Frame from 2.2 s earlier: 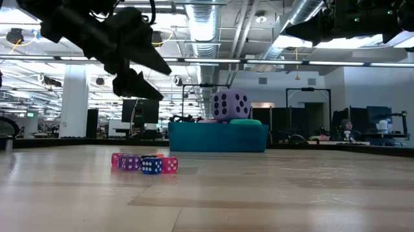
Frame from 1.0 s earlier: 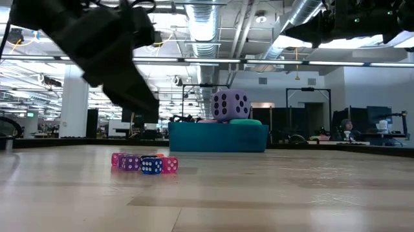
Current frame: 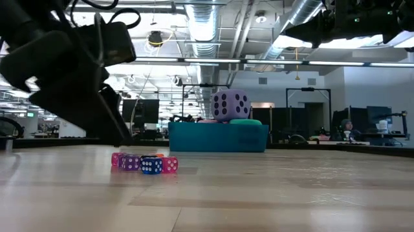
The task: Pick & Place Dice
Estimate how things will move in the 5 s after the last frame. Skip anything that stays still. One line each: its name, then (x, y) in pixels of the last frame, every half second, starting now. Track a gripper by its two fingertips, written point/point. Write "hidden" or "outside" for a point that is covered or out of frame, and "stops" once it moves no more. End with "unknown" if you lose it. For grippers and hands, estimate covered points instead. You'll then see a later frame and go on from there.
pink die: (119, 160) (119, 160) (119, 160) (120, 160) (120, 160) (120, 160) (121, 160) (129, 147) (137, 134) (159, 108) (173, 91)
robot's left gripper: (133, 144)/(124, 143) (128, 154)/(116, 159) (128, 159)/(116, 167) (129, 158)/(118, 165) (126, 161)/(116, 166) (124, 162)/(116, 166) (122, 163)/(116, 165) (117, 165)/(115, 166) (129, 147)/(128, 146) (165, 108)/(167, 107) (177, 92)/(179, 91)

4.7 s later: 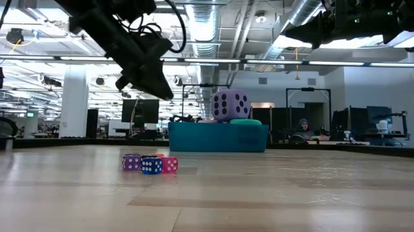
pink die: (168, 96) (176, 88) hidden hidden hidden hidden hidden hidden hidden hidden hidden
robot's left gripper: (170, 98)/(172, 97) (178, 89)/(180, 88) (184, 96)/(186, 94) (181, 110)/(185, 109) (184, 109)/(189, 107) (195, 85)/(196, 85) (187, 85)/(187, 85) (174, 80)/(174, 80) (173, 73)/(173, 73) (183, 103)/(183, 103) (131, 129)/(131, 129)

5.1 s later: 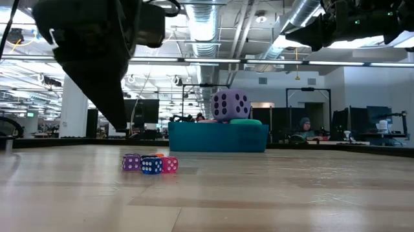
black die: (132, 160) (132, 160) (132, 160) (132, 160) (132, 160) (131, 160) (128, 160) (124, 158) (138, 144) (171, 90) (188, 72)
robot's left gripper: (124, 129)/(124, 129) (127, 129)/(129, 128) (126, 133)/(138, 129) (130, 146)/(146, 140) (128, 154)/(143, 149) (121, 173)/(135, 172) (121, 169)/(126, 169) (125, 162)/(128, 161) (139, 153)/(142, 152) (174, 89)/(177, 87) (191, 73)/(193, 71)

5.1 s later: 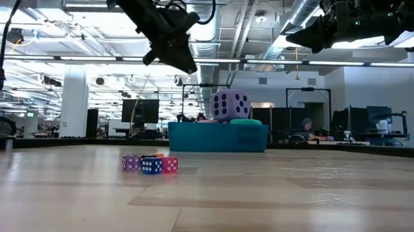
black die: (191, 70) (191, 99) hidden hidden hidden hidden hidden hidden hidden hidden hidden
robot's left gripper: (193, 72)/(195, 71) (194, 100)/(197, 99) (189, 118)/(192, 118) (187, 119)/(193, 118) (188, 115)/(192, 115) (195, 87)/(195, 87) (200, 74)/(200, 74) (197, 55)/(197, 55) (182, 33)/(182, 33) (179, 35)/(181, 25) (183, 38)/(188, 8)

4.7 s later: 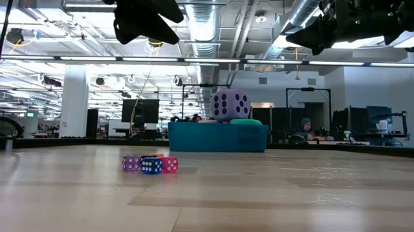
blue die: (151, 166) (151, 166) (151, 166) (151, 166) (151, 166) (151, 166) (151, 166) (124, 169) (56, 177) (1, 183) (1, 183)
pink die: (168, 164) (168, 164) (168, 164) (168, 164) (168, 164) (168, 164) (168, 164) (152, 165) (111, 168) (77, 169) (76, 169)
robot's left gripper: (178, 40)/(182, 20) (192, 29)/outside (194, 26)/outside (196, 34)/outside (197, 74)/(213, 47) (175, 138)/(192, 120) (153, 151)/(171, 140) (156, 166)/(176, 157) (154, 168)/(168, 162) (153, 169)/(163, 165) (152, 169)/(157, 168)

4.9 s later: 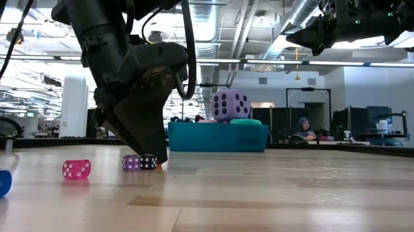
orange die: (155, 161) (152, 153) (165, 127) (185, 98) (184, 100) (183, 101) hidden hidden hidden hidden hidden
robot's left gripper: (151, 169)/(158, 168) (152, 169)/(156, 168) (174, 128)/(177, 127) (191, 97)/(193, 96) (182, 104)/(186, 104) (182, 104)/(187, 103) (192, 103)/(194, 102) (190, 86)/(190, 86) (135, 55)/(134, 54) (150, 70)/(143, 49) (158, 79)/(149, 49)

